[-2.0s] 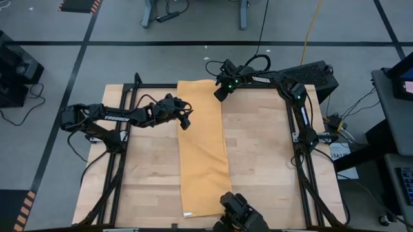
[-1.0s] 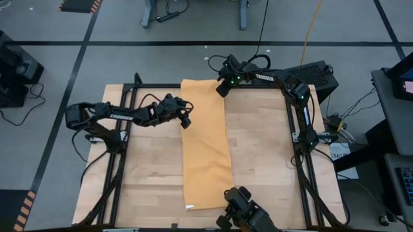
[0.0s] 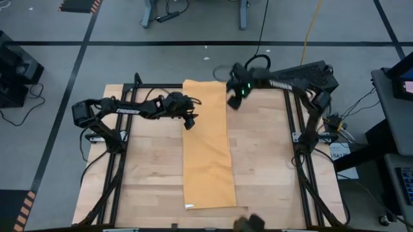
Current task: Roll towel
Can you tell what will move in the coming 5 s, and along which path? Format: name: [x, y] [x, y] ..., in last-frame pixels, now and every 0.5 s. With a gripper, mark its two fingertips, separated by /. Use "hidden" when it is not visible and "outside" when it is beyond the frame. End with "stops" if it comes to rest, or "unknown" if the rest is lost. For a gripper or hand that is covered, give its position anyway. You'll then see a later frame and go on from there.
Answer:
robot's left gripper: [194, 108]/[198, 115] [201, 106]/[203, 114] [210, 120]/[211, 128] [217, 120]/[217, 128] [216, 123]/[216, 131] [218, 118]/[218, 127] [219, 122]/[218, 130] [218, 114]/[219, 122] [219, 122]/[218, 129] stops
robot's right gripper: [232, 103]/[235, 99] [234, 141]/[235, 137] [229, 161]/[229, 155] [224, 172]/[223, 167] [220, 176]/[220, 175] [222, 178]/[222, 178] [223, 179]/[223, 179] [224, 181]/[224, 181] [224, 181]/[224, 181] [225, 184]/[225, 184] [228, 182]/[228, 182]

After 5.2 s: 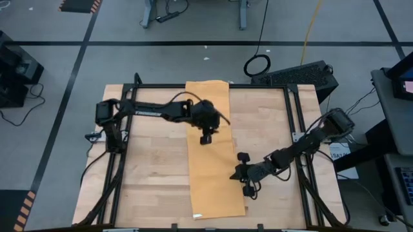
robot's left gripper: [218, 127]/[218, 132] [209, 164]/[209, 169] [196, 173]/[197, 178] [196, 174]/[196, 180] [202, 132]/[202, 137] [194, 110]/[194, 114] [192, 102]/[193, 106] [197, 111]/[197, 115] [201, 116]/[201, 120] [195, 109]/[197, 113] [198, 109]/[199, 110]
robot's right gripper: [230, 178]/[230, 178] [226, 140]/[226, 140] [224, 138]/[224, 138] [223, 131]/[223, 131] [221, 150]/[221, 150] [225, 171]/[225, 171] [224, 174]/[224, 174] [220, 175]/[220, 175] [220, 184]/[220, 184] [219, 186]/[219, 186] [221, 173]/[221, 173]

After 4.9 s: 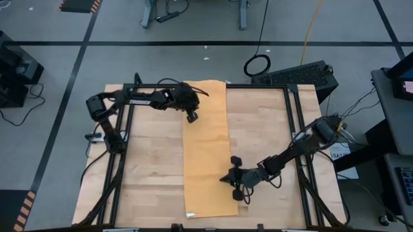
robot's left gripper: [197, 106]/[198, 108] [200, 126]/[201, 128] [193, 122]/[193, 124] [190, 127]/[191, 129] [188, 113]/[188, 114] [187, 105]/[188, 106] [194, 115]/[194, 116] [196, 153]/[196, 155] [190, 157]/[190, 158] [188, 152]/[188, 154] [188, 153]/[188, 154]
robot's right gripper: [219, 180]/[219, 180] [220, 130]/[220, 130] [224, 116]/[224, 116] [221, 127]/[221, 127] [221, 119]/[221, 119] [221, 120]/[221, 120] [225, 133]/[225, 133] [226, 156]/[226, 156] [230, 165]/[230, 165] [231, 174]/[231, 174] [230, 177]/[230, 177]

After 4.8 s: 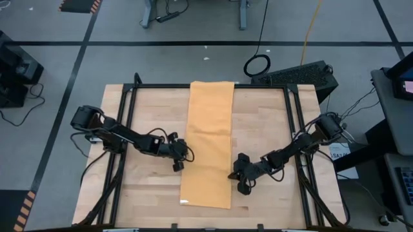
robot's left gripper: [187, 152]/[188, 153] [186, 163]/[187, 164] [190, 171]/[190, 173] [198, 176]/[199, 178] [199, 175]/[199, 176] [202, 182]/[202, 185] [205, 194]/[203, 204] [200, 198]/[199, 208] [208, 186]/[207, 195] stops
robot's right gripper: [229, 178]/[229, 178] [234, 182]/[234, 182] [233, 182]/[233, 182] [228, 185]/[228, 185] [230, 183]/[230, 183] [239, 195]/[239, 195] [246, 214]/[245, 210] [243, 216]/[238, 205] [244, 212]/[239, 204] [244, 210]/[238, 203] [240, 210]/[235, 205]

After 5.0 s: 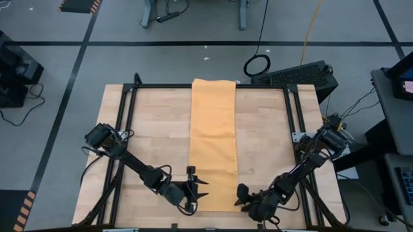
robot's left gripper: [209, 184]/[208, 194] [209, 184]/[208, 194] [212, 185]/[212, 195] [214, 188]/[214, 201] [226, 188]/[227, 202] [222, 186]/[224, 197] [224, 193]/[224, 193] [225, 196]/[225, 196] [226, 197]/[226, 197] [226, 197]/[226, 197] [221, 197]/[221, 206]
robot's right gripper: [240, 210]/[235, 205] [239, 210]/[236, 207] [235, 206]/[235, 206] [231, 201]/[231, 201] [226, 192]/[226, 192] [225, 190]/[225, 190] [225, 190]/[224, 189] [232, 198]/[229, 187] [228, 197]/[225, 190] [227, 196]/[226, 195] [229, 198]/[229, 197]

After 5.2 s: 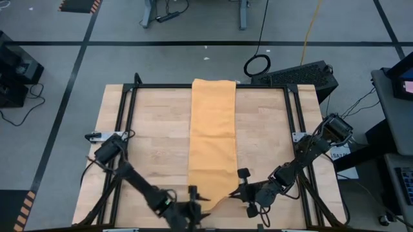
robot's left gripper: [211, 200]/[211, 213] [191, 210]/[188, 218] [193, 205]/[189, 211] [192, 204]/[189, 207] [192, 204]/[192, 204] [192, 205]/[192, 206] [198, 217]/[198, 217] [201, 209]/[201, 209] [198, 197]/[198, 198] stops
robot's right gripper: [229, 196]/[229, 195] [229, 194]/[229, 194] [229, 194]/[229, 194] [229, 194]/[229, 194] [230, 198]/[230, 198] [237, 206]/[237, 206] [242, 212]/[242, 211] [244, 209]/[244, 209] [243, 199]/[243, 199] [242, 196]/[243, 195] [242, 198]/[243, 192]

